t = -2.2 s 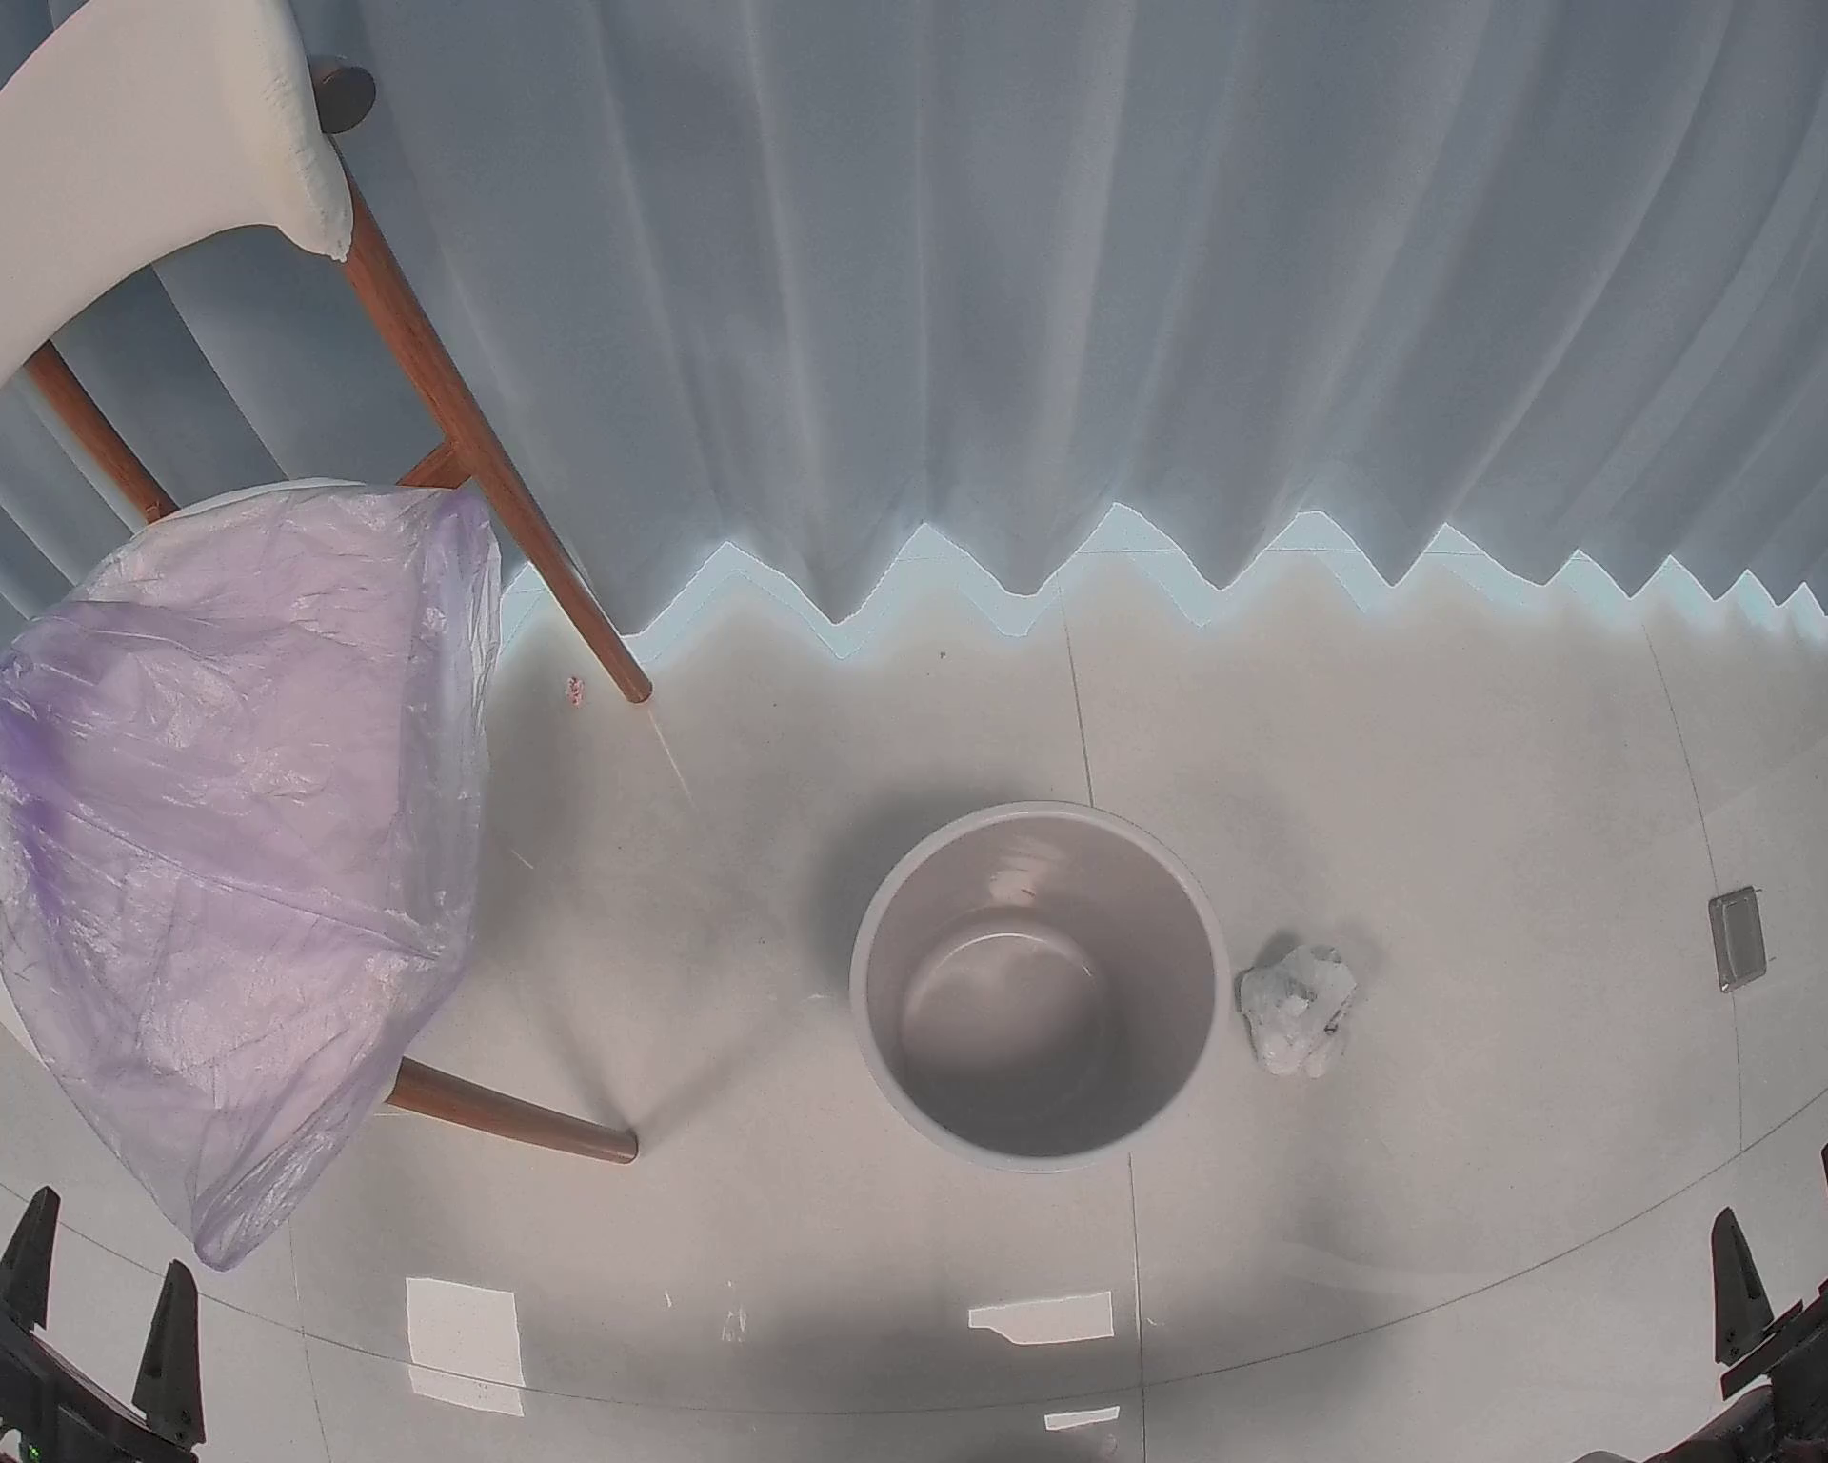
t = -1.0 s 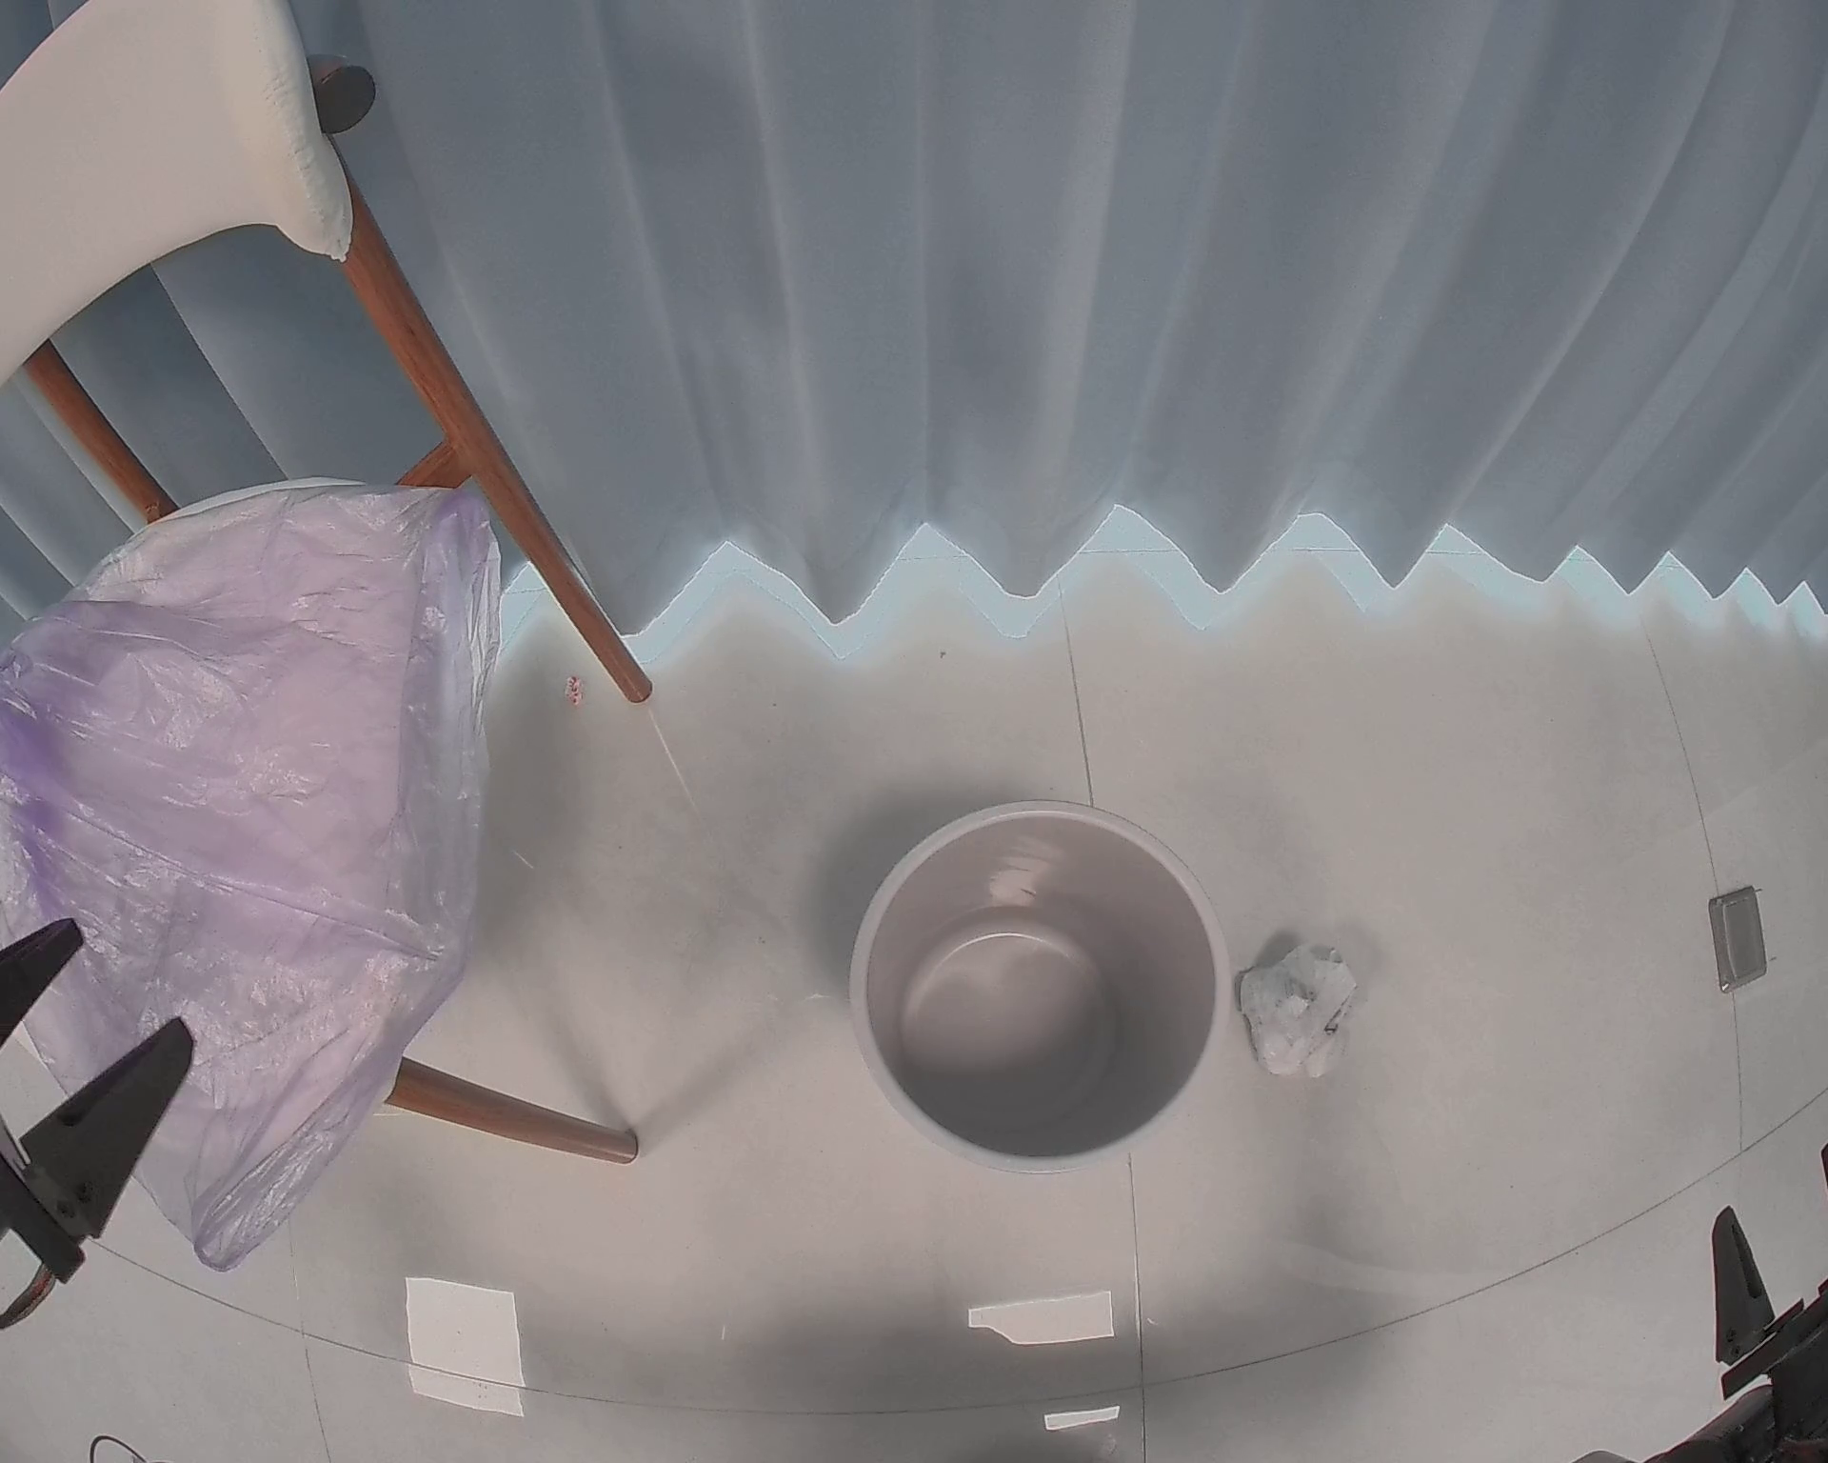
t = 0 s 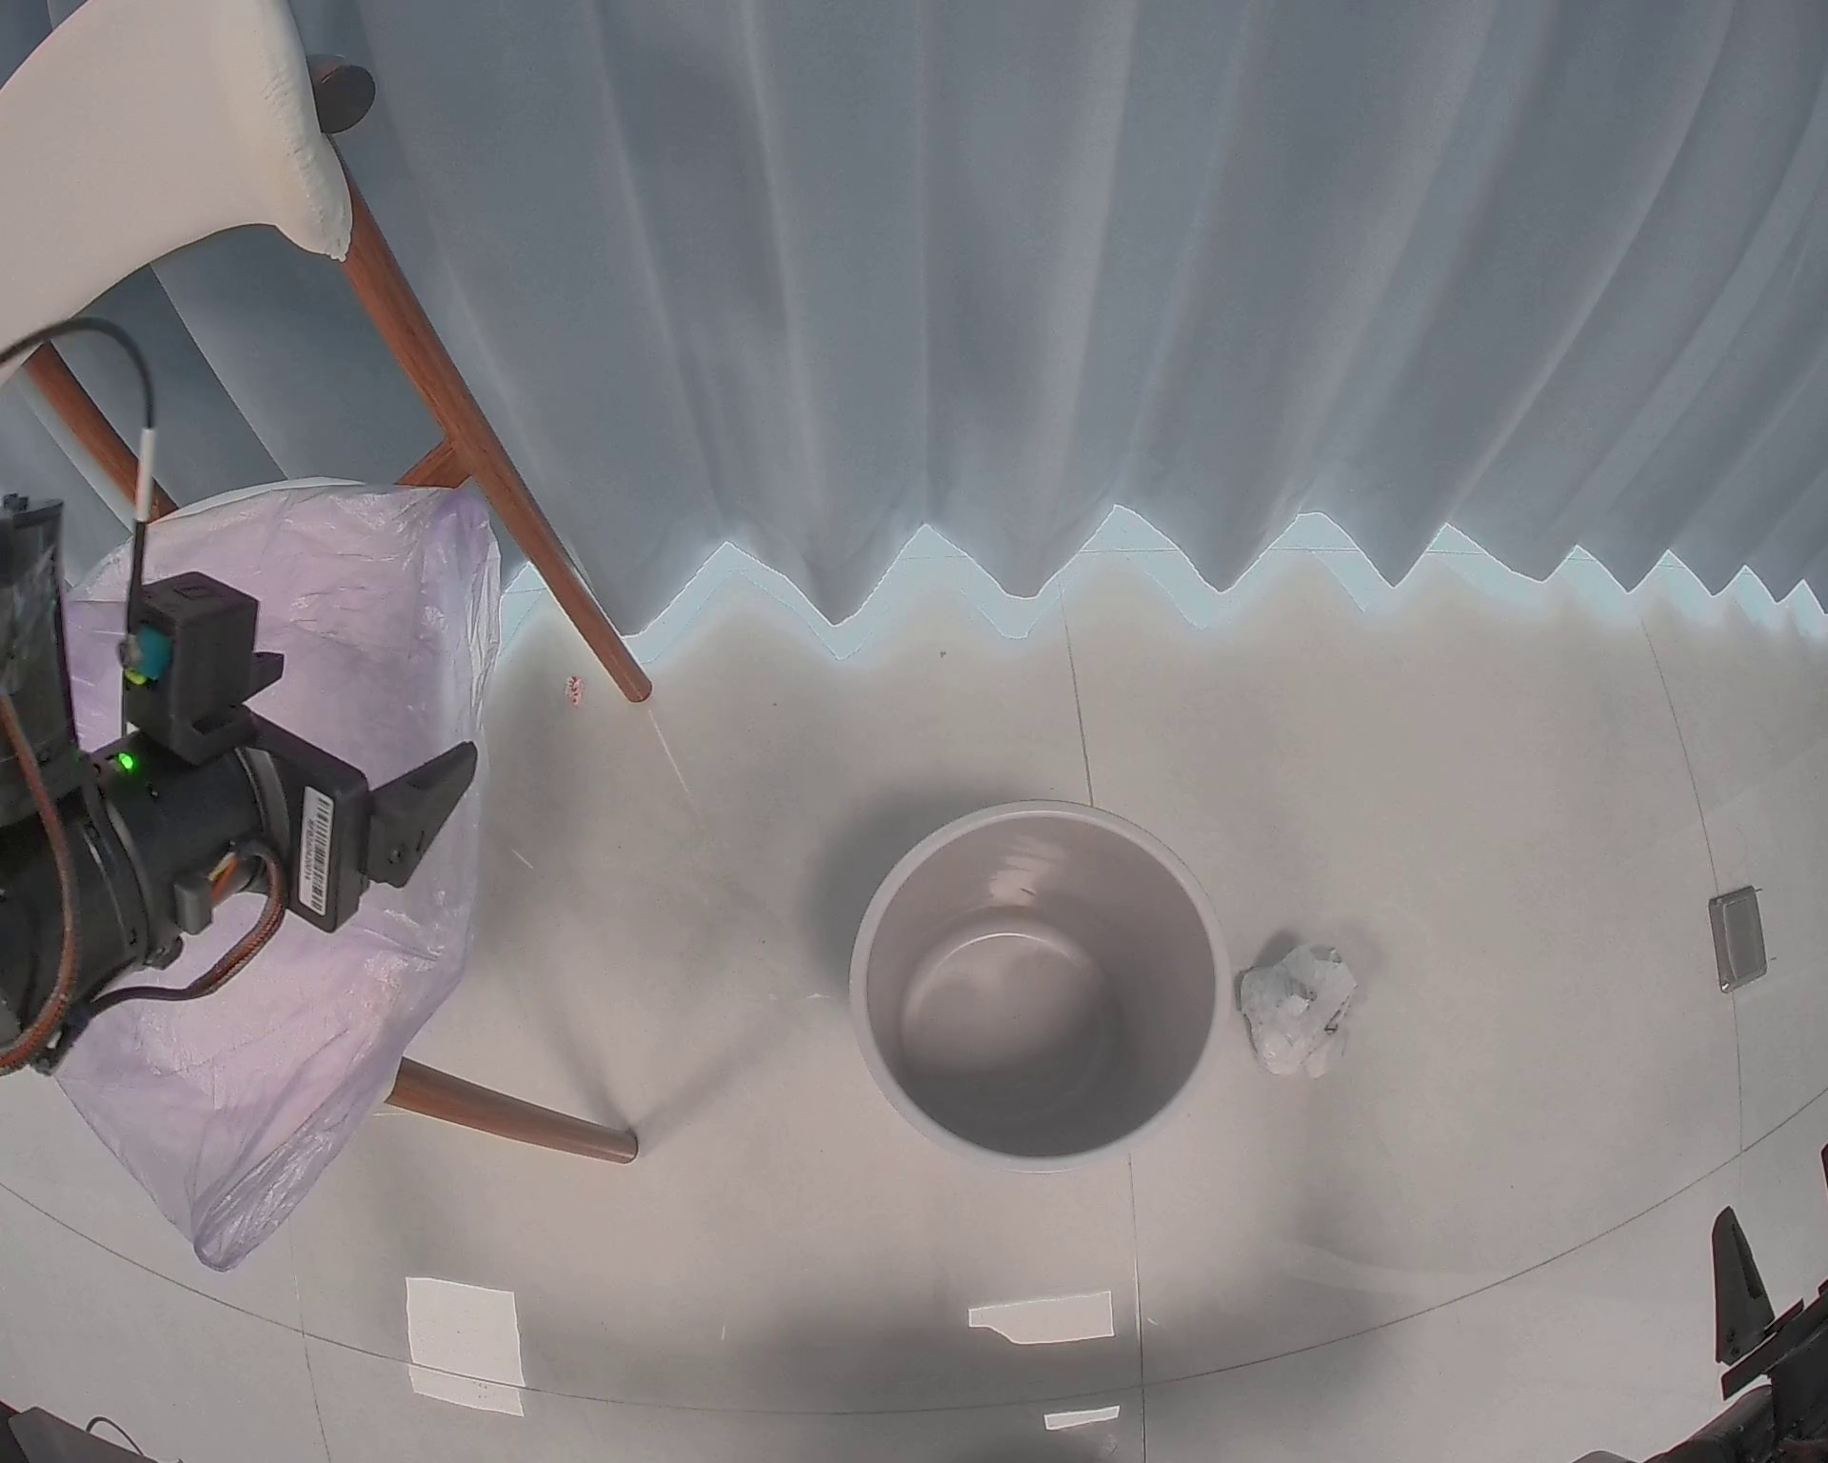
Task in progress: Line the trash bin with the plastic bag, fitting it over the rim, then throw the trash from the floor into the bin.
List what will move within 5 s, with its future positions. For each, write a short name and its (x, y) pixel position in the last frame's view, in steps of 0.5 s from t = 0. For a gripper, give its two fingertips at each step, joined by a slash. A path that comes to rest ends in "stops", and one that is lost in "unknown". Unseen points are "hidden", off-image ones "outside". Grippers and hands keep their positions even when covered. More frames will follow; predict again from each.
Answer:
purple plastic bag: (248, 834) (248, 834) (248, 834) (248, 837) (251, 843) (258, 851) (278, 864) (322, 884) (405, 895) (500, 886) (655, 886)
robot's left gripper: (286, 670)/(465, 760) (355, 702)/(518, 826) (373, 693)/(525, 813) (411, 757)/(419, 762) (371, 751)/(379, 754) (357, 715)/(364, 716) (325, 709)/(330, 708) (385, 660)/(389, 657) (512, 572)/(515, 567) (712, 467)/(717, 459) (985, 411)/(993, 403)

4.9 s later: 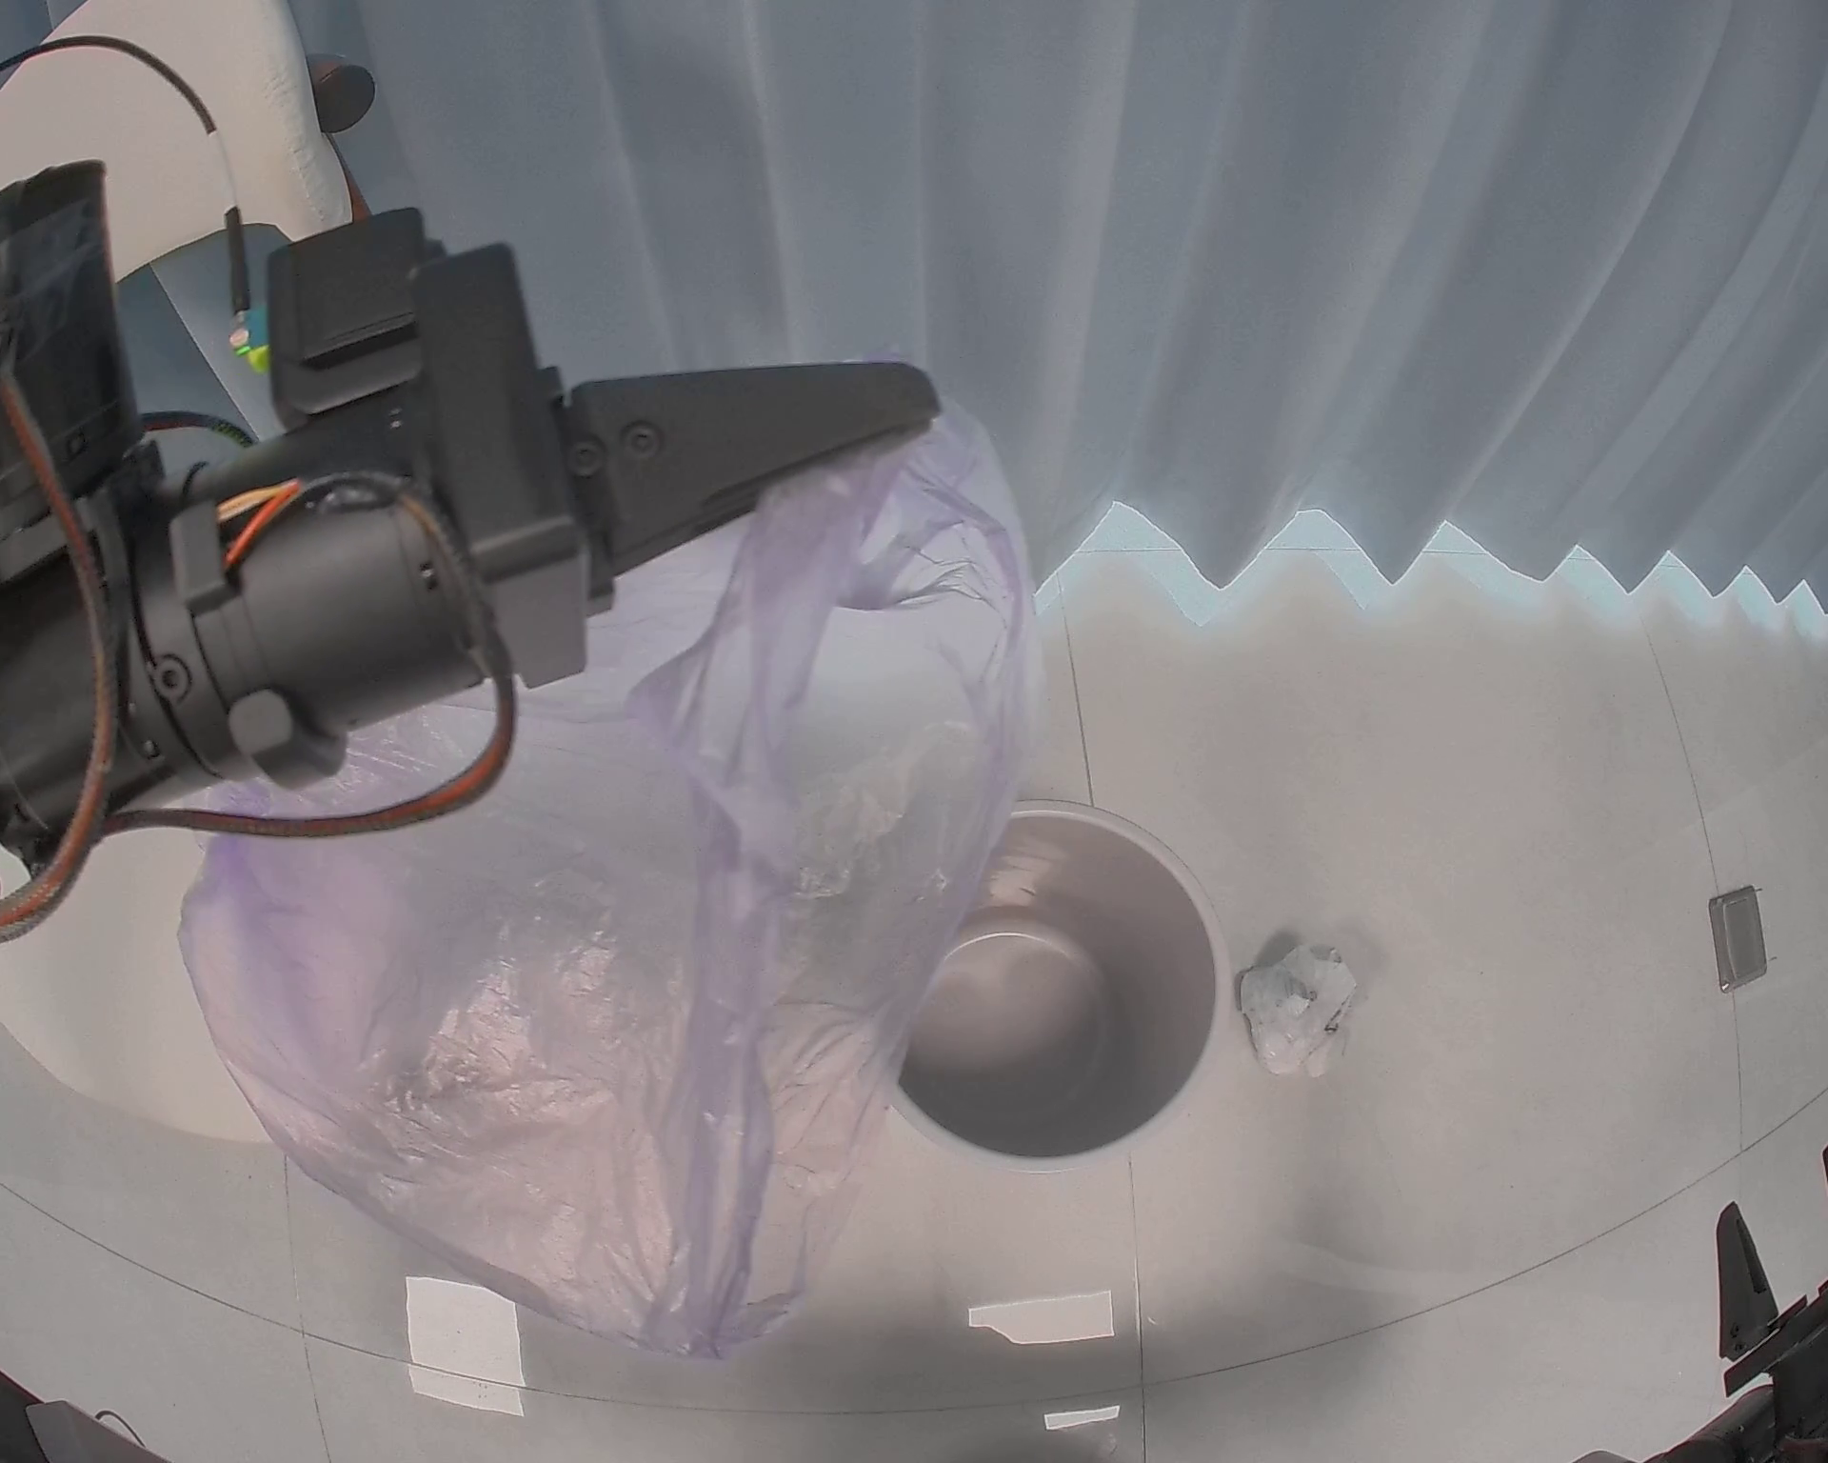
purple plastic bag: (617, 883) (808, 897) (1165, 920) (1318, 926) (1321, 923) (1250, 915) (1218, 942) (1205, 1009) (1215, 1084) (1154, 995) (1162, 965)
robot's left gripper: (927, 407)/(934, 398) (1239, 403)/(1251, 395) (1442, 460)/(1454, 455) (1349, 514)/(1361, 508) (1291, 580)/(1303, 575) (1217, 883)/(1228, 881) (1334, 995)/(1347, 992) (1419, 1160)/(1433, 1158) (1338, 997)/(1350, 992) (966, 485)/(971, 477) (922, 588)/(927, 584)

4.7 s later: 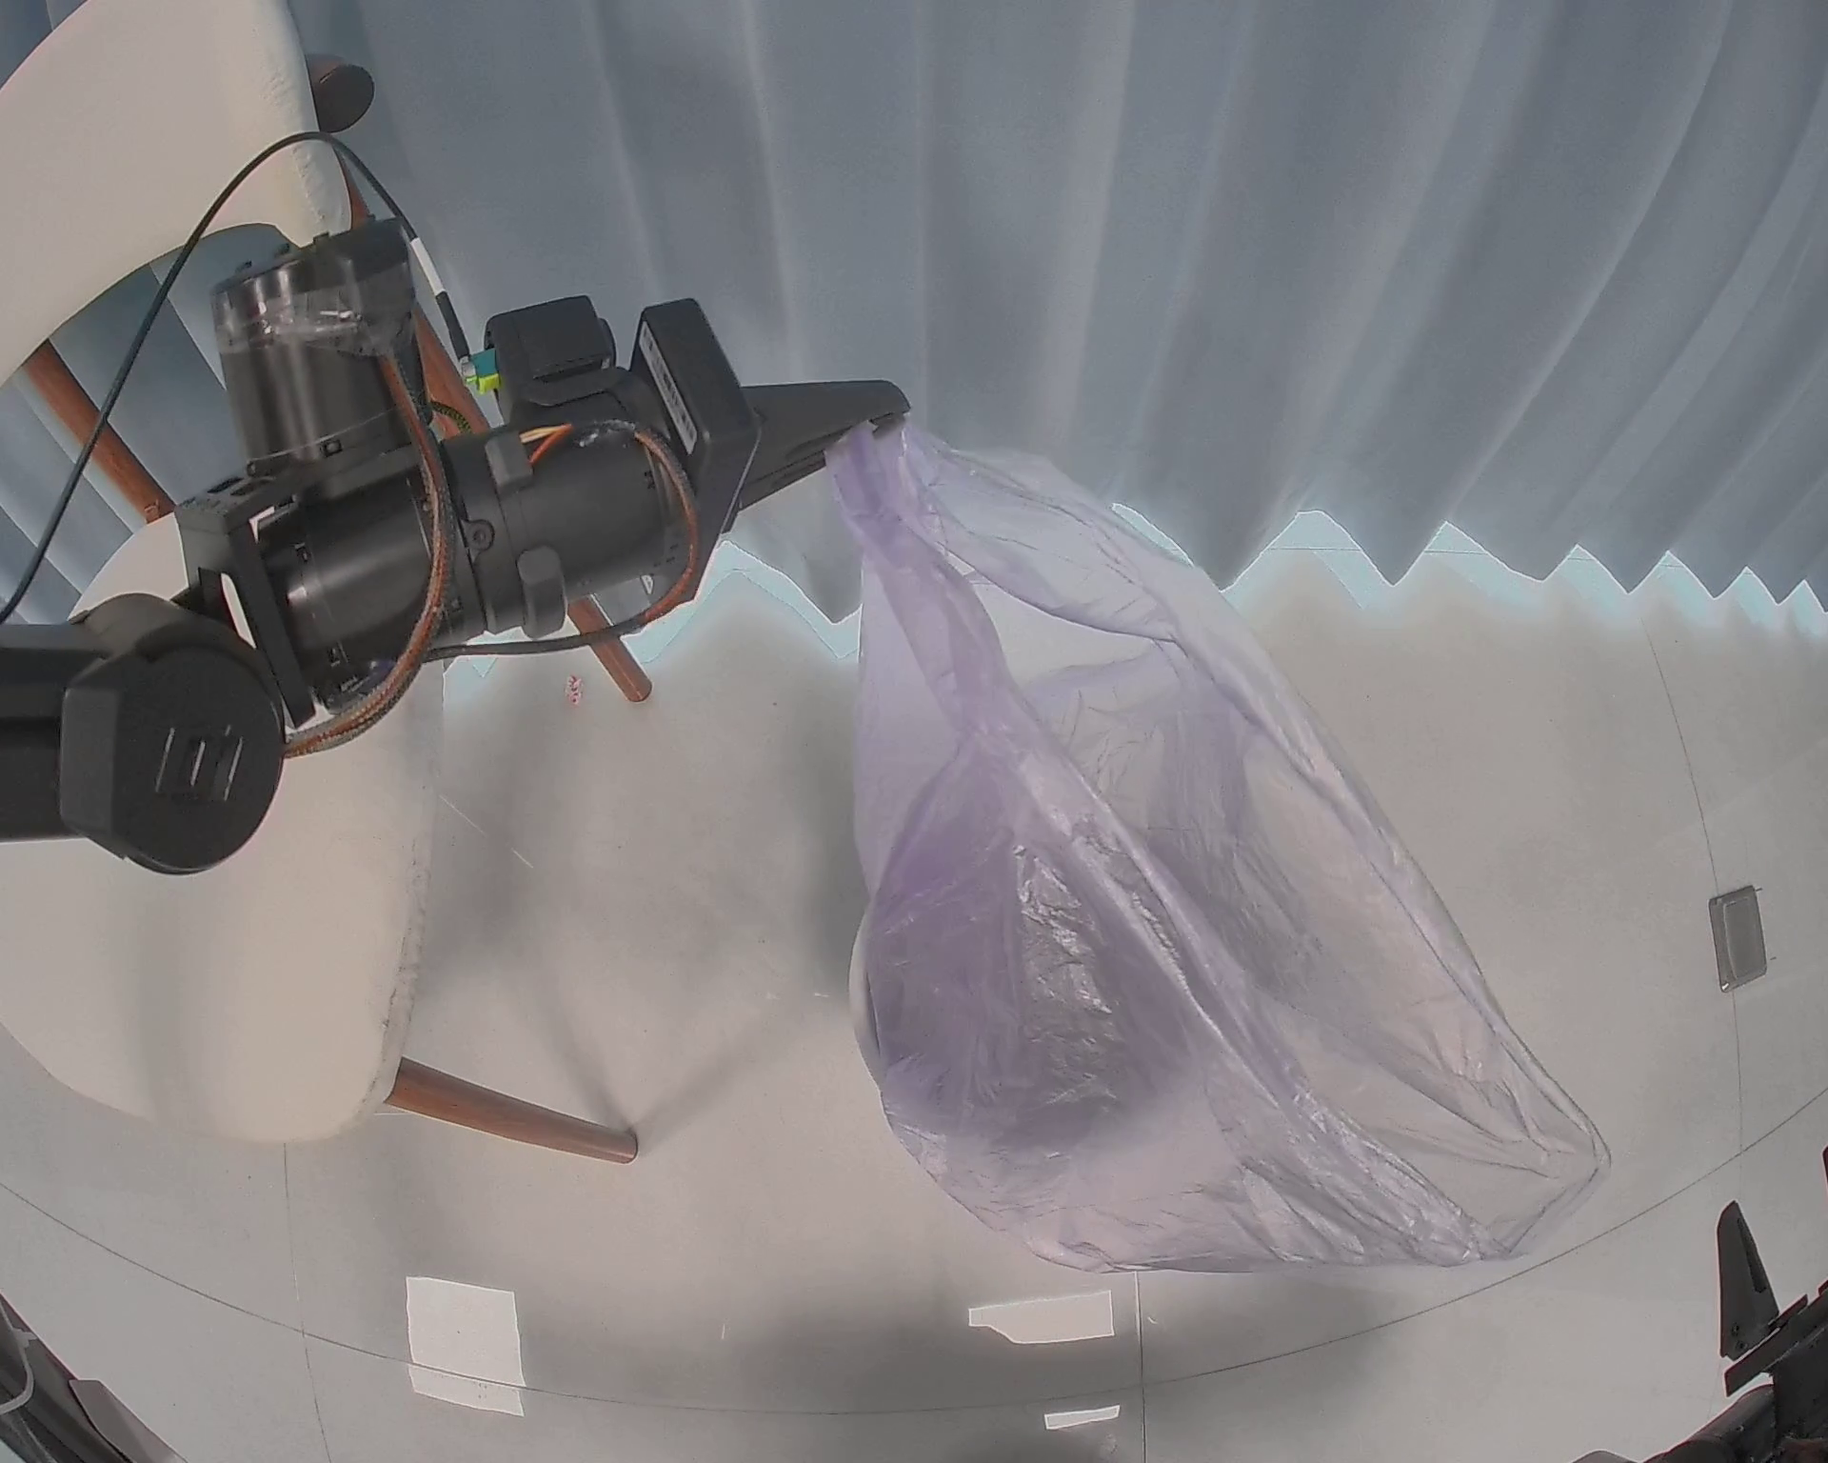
purple plastic bag: (1157, 909) (1165, 1003) (1145, 1037) (1125, 1072) (1128, 1046) (1102, 1026) (1088, 1030) (1074, 1034) (1071, 1034) (1114, 1017) (1111, 980)
robot's left gripper: (895, 417)/(899, 410) (916, 617)/(920, 613) (729, 606)/(732, 602) (912, 840)/(918, 841) (909, 807)/(916, 806) (903, 726)/(910, 725) (884, 721)/(891, 719) (883, 711)/(890, 710) (883, 707)/(890, 706) (878, 708)/(886, 707) (732, 718)/(862, 653)
robot's right gripper: (1732, 1212)/(1826, 1158) (1732, 1213)/(1826, 1158) (1731, 1213)/(1826, 1158) (1731, 1213)/(1824, 1161) (1752, 1137)/(1792, 1102) (1540, 1131)/(1586, 1095) (1411, 1094)/(1484, 1044) (1324, 1122)/(1411, 1055) (1264, 1087)/(1354, 1025) (1292, 982)/(1298, 979) (1294, 965)/(1299, 963)

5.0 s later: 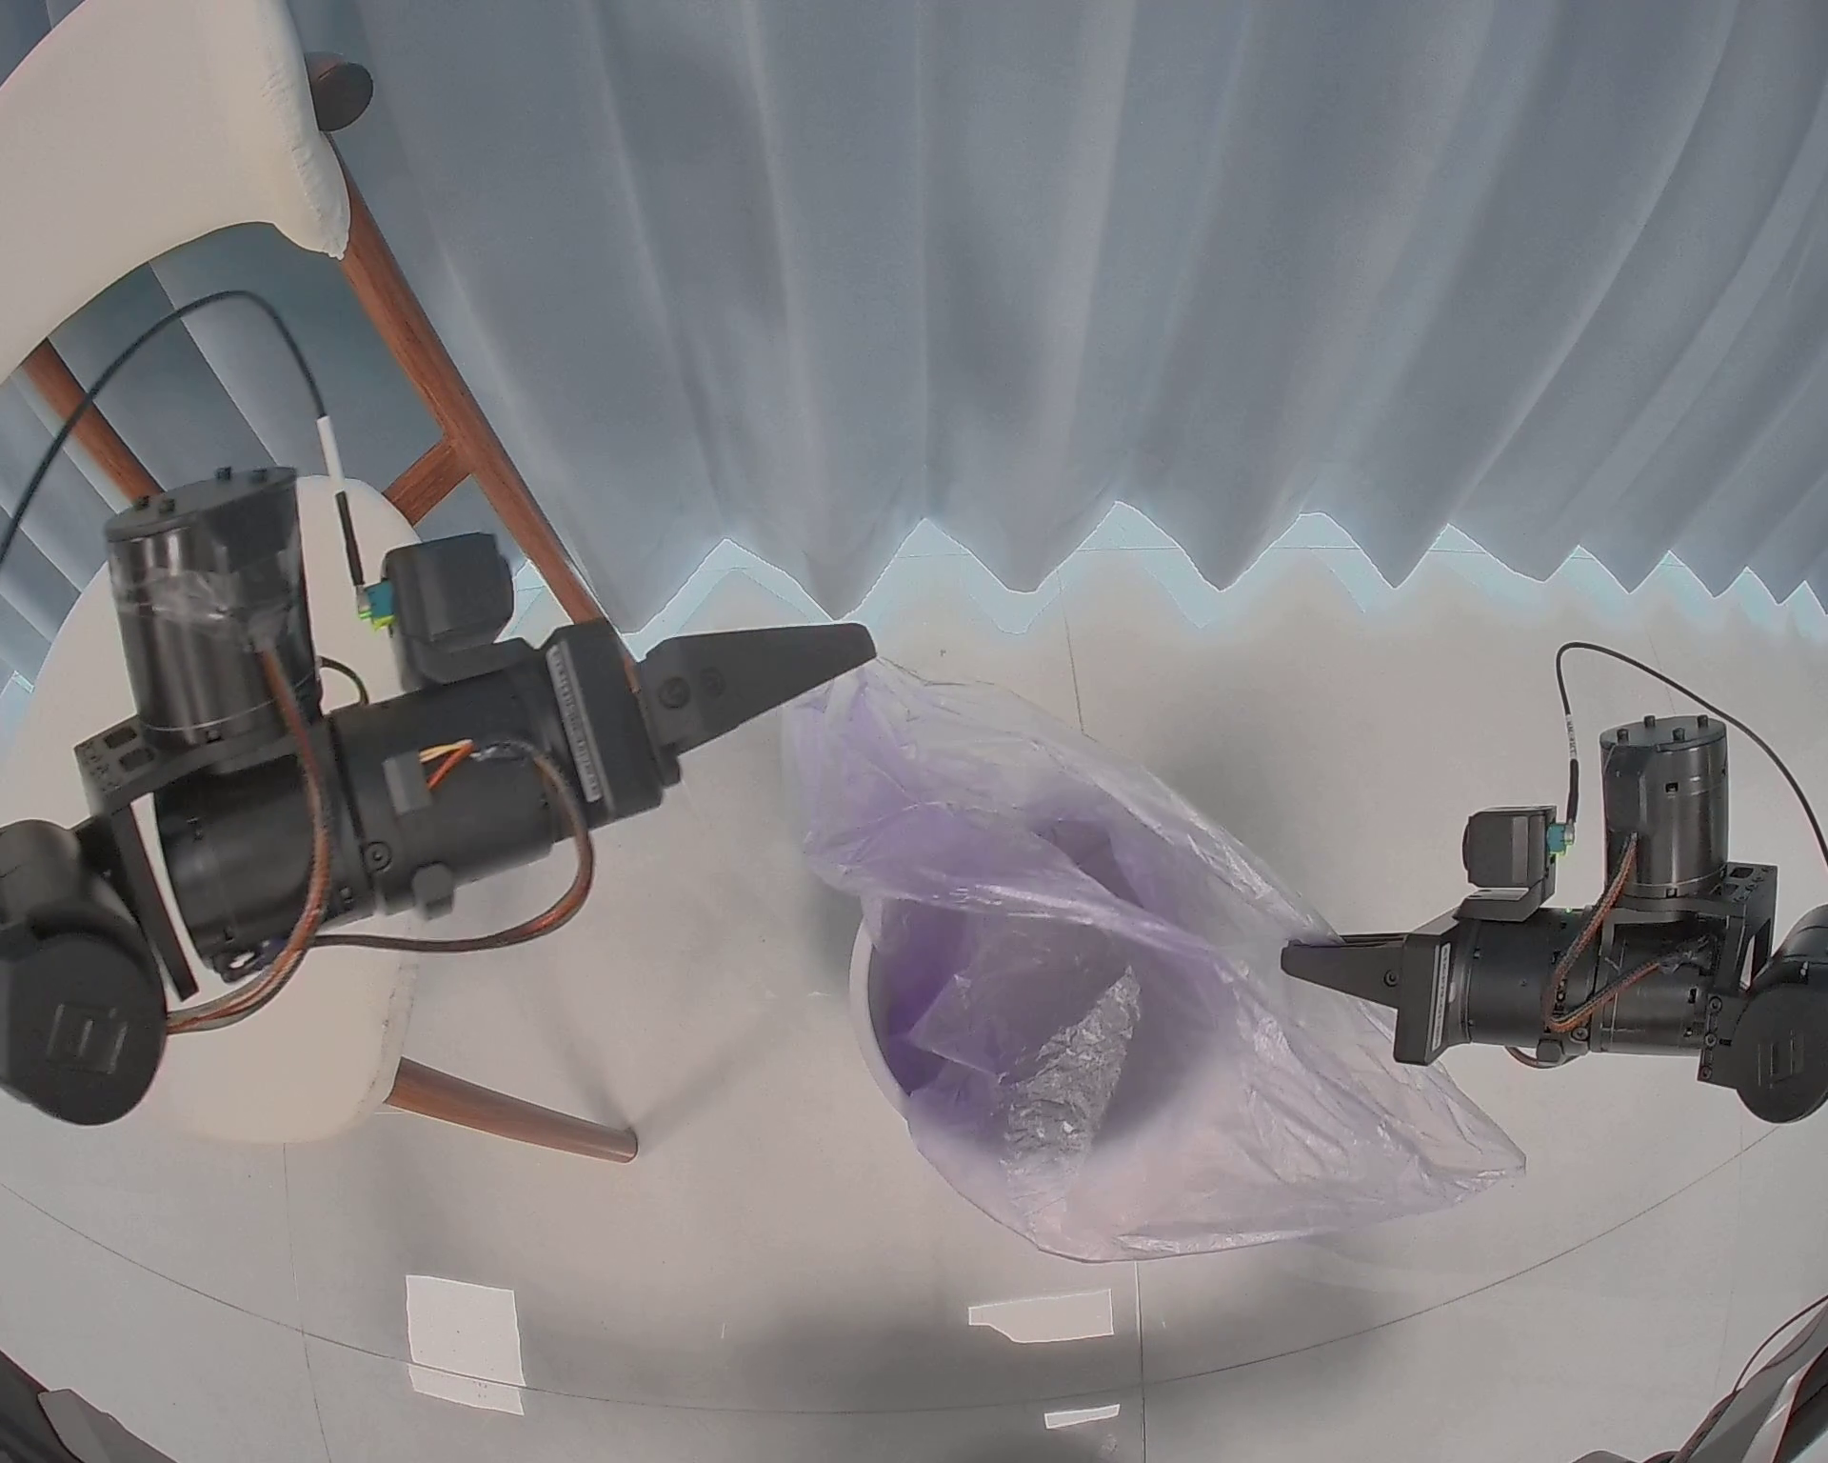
purple plastic bag: (1111, 980) (1114, 972) (1117, 983) (1122, 983) (1123, 989) (1120, 977) (1101, 929) (1076, 954) (1068, 938) (1065, 908) (1059, 887)
robot's left gripper: (732, 718)/(862, 653) (722, 998)/(866, 978) (969, 986)/(1140, 907) (1001, 980)/(1156, 901) (1068, 931)/(1216, 848) (1112, 884)/(1119, 880) (939, 938)/(946, 936) (925, 998)/(932, 997) (880, 1055)/(886, 1054) (912, 932)/(918, 930) (943, 950)/(949, 947)
robot's right gripper: (1294, 965)/(1299, 963) (1280, 962)/(1285, 960) (1257, 976)/(1263, 973) (1268, 958)/(1273, 955) (1262, 963)/(1268, 960) (1265, 941)/(1271, 938) (1228, 800)/(1234, 800) (1196, 881)/(1203, 881) (1222, 864)/(1228, 865) (1254, 734)/(1260, 736) (1259, 754)/(1264, 756)

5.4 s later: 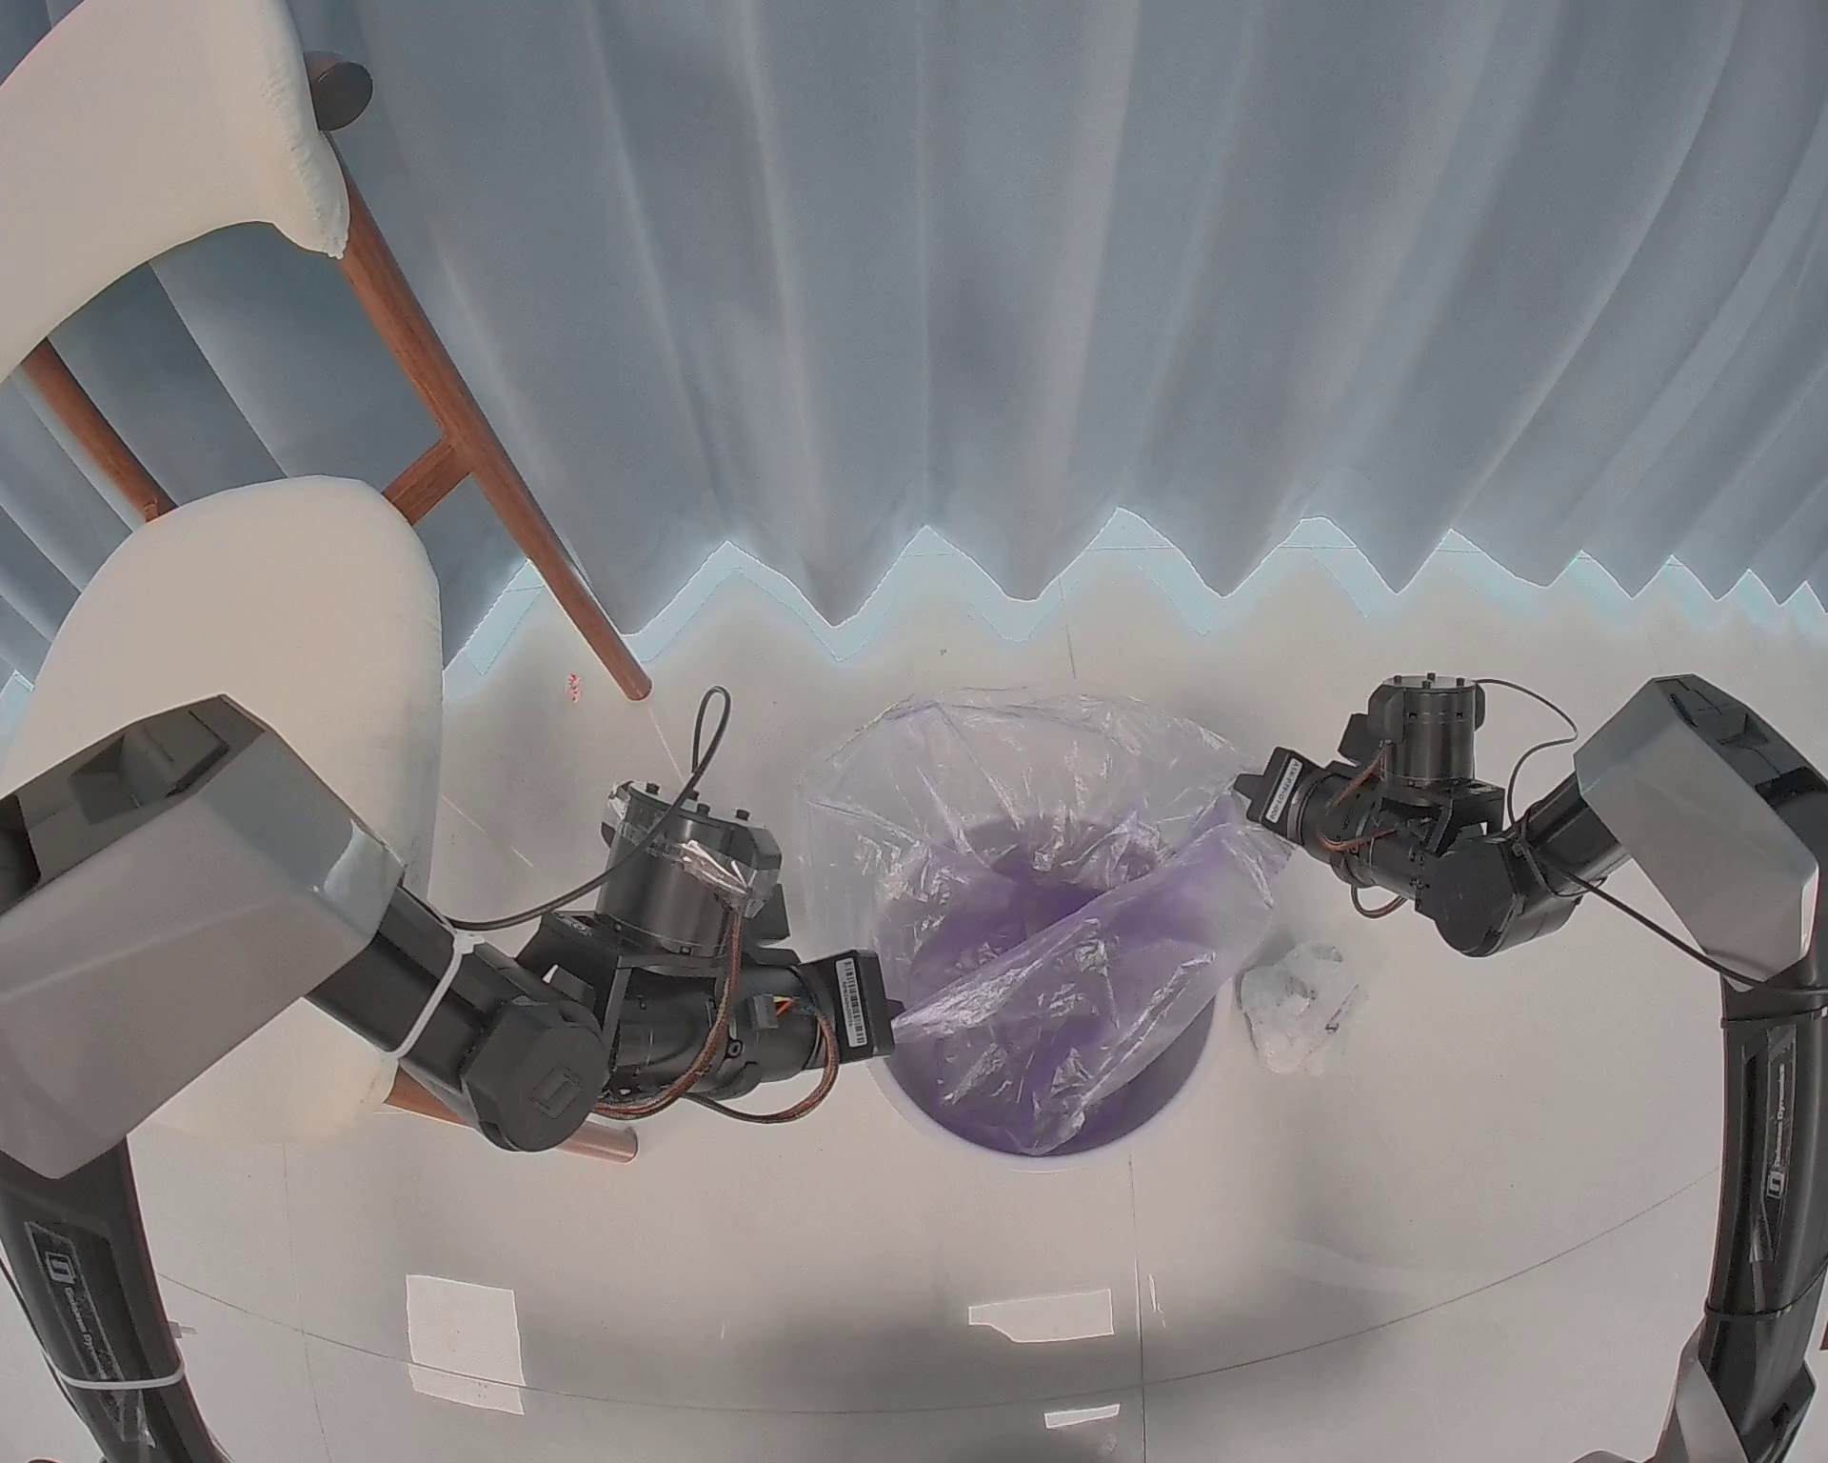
purple plastic bag: (1043, 906) (1045, 903) (1049, 903) (1052, 903) (1052, 902) (1047, 899) (1047, 897) (1045, 896) (1039, 906) (1037, 936) (1034, 966)
robot's left gripper: (894, 1018)/(900, 1017) (902, 1005)/(909, 1004) (904, 1001)/(911, 1003) (916, 998)/(922, 1001) (927, 997)/(933, 1000) (840, 944)/(970, 956) (803, 810)/(923, 781) (829, 855)/(835, 853) (821, 931)/(827, 929) (811, 984)/(817, 982) (795, 1106)/(801, 1104)
robot's right gripper: (1242, 789)/(1251, 794) (1235, 724)/(1312, 798) (1242, 859)/(1336, 945) (1142, 901)/(1256, 977) (1195, 962)/(1202, 966) (1215, 982)/(1222, 986) (1198, 998)/(1205, 1002) (1217, 993)/(1224, 997) (1292, 882)/(1298, 887) (1297, 941)/(1302, 945) (1294, 1038)/(1300, 1041)

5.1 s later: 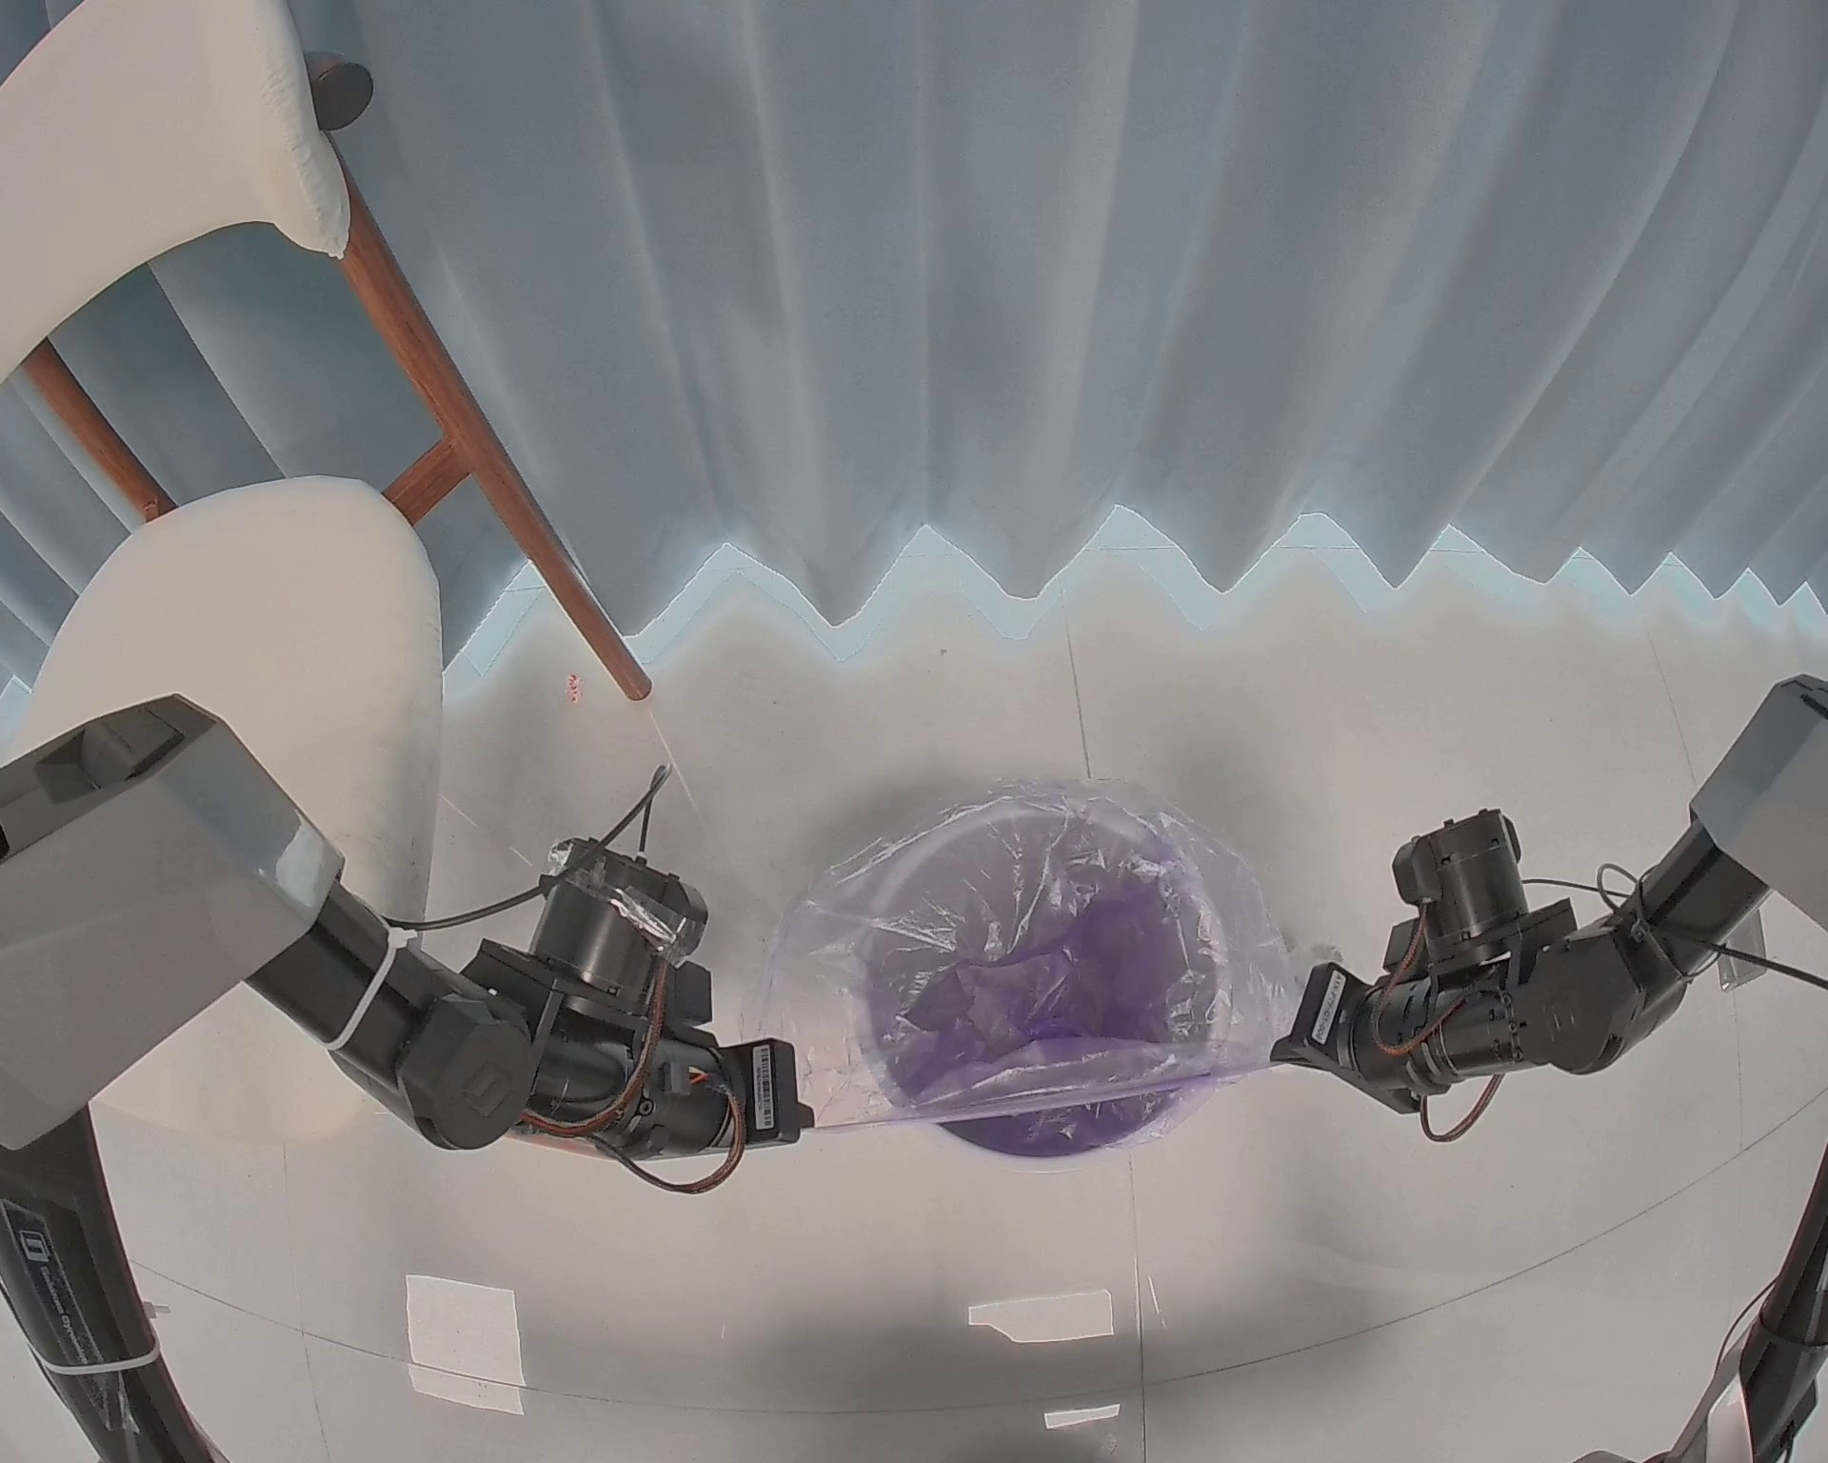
purple plastic bag: (1034, 972) (1028, 961) (1023, 950) (1020, 937) (1020, 923) stops
gray trash bin: (1040, 977) (1041, 957) (1042, 938) (1043, 920) (1045, 906) (1045, 903) stops
robot's left gripper: (792, 1122)/(799, 1121) (751, 1189)/(757, 1190) (729, 1157)/(736, 1158) (754, 1074)/(760, 1074) (756, 1056)/(763, 1055) (679, 1058)/(811, 1033) (671, 1010)/(798, 980) (729, 882)/(837, 839) (765, 882)/(850, 805) (831, 870)/(844, 858) (827, 868)/(831, 865)
robot's right gripper: (1290, 1054)/(1296, 1058) (1255, 1143)/(1261, 1146) (1254, 1137)/(1260, 1139) (1259, 1058)/(1265, 1061) (1238, 1028)/(1272, 1046) (1272, 993)/(1369, 1049) (1324, 955)/(1419, 995) (1320, 926)/(1415, 968) (1325, 907)/(1419, 952) stops

